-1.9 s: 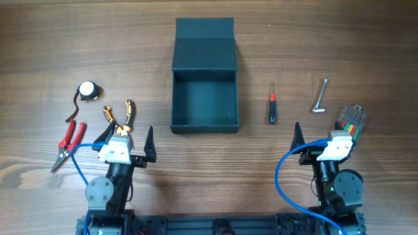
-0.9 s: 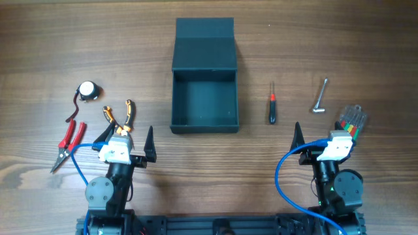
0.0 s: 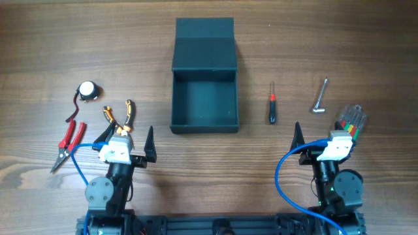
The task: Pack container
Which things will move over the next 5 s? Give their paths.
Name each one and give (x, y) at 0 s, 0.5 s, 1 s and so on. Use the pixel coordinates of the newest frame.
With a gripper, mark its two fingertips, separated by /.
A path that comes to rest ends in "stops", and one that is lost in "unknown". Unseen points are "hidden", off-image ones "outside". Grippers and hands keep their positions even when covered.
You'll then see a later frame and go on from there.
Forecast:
red and black screwdriver: (272, 103) (272, 103) (272, 103) (272, 103) (272, 103) (272, 103) (272, 103) (273, 103) (274, 103) (273, 92) (253, 84)
robot's left gripper: (115, 122)/(151, 127) (115, 122)/(150, 126) (104, 113)/(138, 107) (109, 102)/(143, 92) stops
robot's right gripper: (298, 124)/(333, 122) (298, 123)/(332, 123) (292, 107)/(324, 110) (283, 59)/(317, 66) (269, 84)/(299, 90) (263, 89)/(292, 91) (256, 104)/(284, 104) (262, 106)/(282, 107) (271, 107)/(275, 107) (271, 108)/(274, 108) (256, 72)/(259, 70)

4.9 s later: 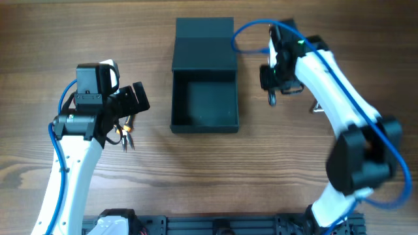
red and black screwdriver: (272, 84) (221, 85) (210, 89) (207, 101) (205, 107) (207, 110) stops
robot's left gripper: (110, 102)/(143, 93) (109, 101)/(143, 94) (58, 107)/(91, 88) (60, 104)/(93, 87) (60, 104)/(93, 87) (60, 104)/(93, 87) (61, 107)/(94, 89) (61, 107)/(94, 89) (61, 107)/(94, 89) (71, 103)/(105, 88) (71, 103)/(105, 88)
robot's right gripper: (267, 85)/(271, 84) (219, 94)/(221, 90) (214, 91)/(215, 87) (210, 105)/(211, 101) (209, 111)/(210, 105) (204, 116)/(213, 97) (266, 26)/(304, 29) (327, 57)/(357, 76) (308, 88)/(334, 103) (306, 86)/(331, 102) (304, 89)/(327, 103)

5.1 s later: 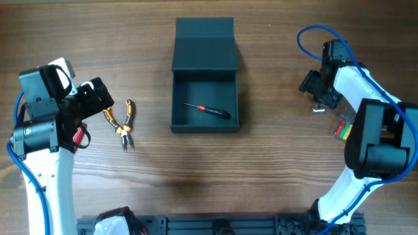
silver L-shaped socket wrench: (320, 97) (318, 95) (314, 94) (305, 81) (297, 61) hidden (202, 110) (199, 115) (197, 119) stops
robot's right gripper: (306, 90)/(325, 101) (312, 94)/(319, 98) (315, 95)/(315, 95) (304, 91)/(304, 91) (261, 62)/(261, 62) (206, 90)/(206, 89) (201, 105)/(201, 104) (197, 119)/(201, 99) (214, 61)/(240, 43) (374, 56)/(408, 83) (356, 100)/(381, 126)

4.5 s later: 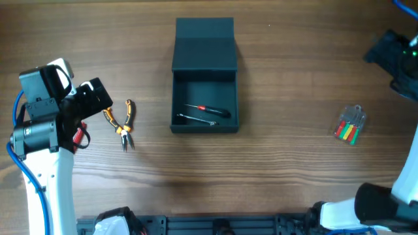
pack of multicoloured mini screwdrivers: (351, 124) (351, 124) (351, 124) (351, 124) (350, 124) (349, 123) (347, 122) (347, 121) (311, 101) (252, 68) (217, 77)
robot's right gripper: (374, 56)/(408, 83) (356, 100)/(381, 126) (349, 99)/(373, 122) (339, 108)/(362, 128) (335, 112)/(359, 130) (333, 110)/(358, 128) (336, 112)/(354, 125) (336, 113)/(354, 125) (328, 111)/(346, 123) (255, 58)/(277, 44) (203, 84)/(211, 58)

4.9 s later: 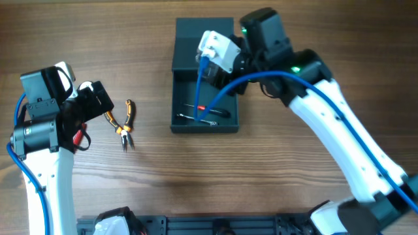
pack of multicoloured mini screwdrivers: (218, 73) (211, 91) (204, 104) (204, 101) stops
robot's left gripper: (71, 108)/(105, 93) (71, 108)/(105, 93) (70, 107)/(105, 93) (71, 109)/(105, 94) (88, 107)/(123, 99) (113, 115)/(145, 110) (117, 112)/(147, 107) (118, 120)/(147, 115) (117, 122)/(144, 119) (124, 122)/(136, 120) (128, 121)/(130, 121)
robot's right gripper: (207, 80)/(217, 53) (194, 102)/(199, 80) (196, 114)/(201, 94) (195, 117)/(204, 92) (240, 22)/(277, 1) (313, 27)/(349, 31) (298, 48)/(328, 53) (295, 51)/(325, 56) stops

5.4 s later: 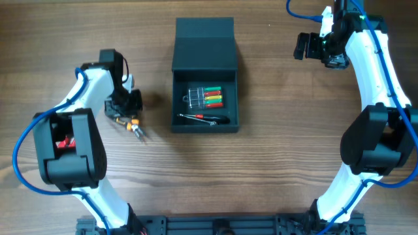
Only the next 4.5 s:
orange and black pliers: (127, 119) (153, 113) (178, 107) (200, 102) (202, 104) stops
robot's left gripper: (134, 117)/(135, 117) (171, 45)/(172, 45) (214, 88)/(214, 89) (211, 103)/(211, 104) (206, 95)/(216, 115) (197, 86)/(214, 109) (85, 58)/(127, 55) (52, 84)/(82, 62) (77, 95)/(103, 77) (68, 94)/(94, 76)
robot's right gripper: (295, 54)/(325, 59) (295, 55)/(324, 61) (295, 57)/(324, 63) (295, 58)/(324, 64) (295, 59)/(324, 64) (295, 59)/(324, 64) stops

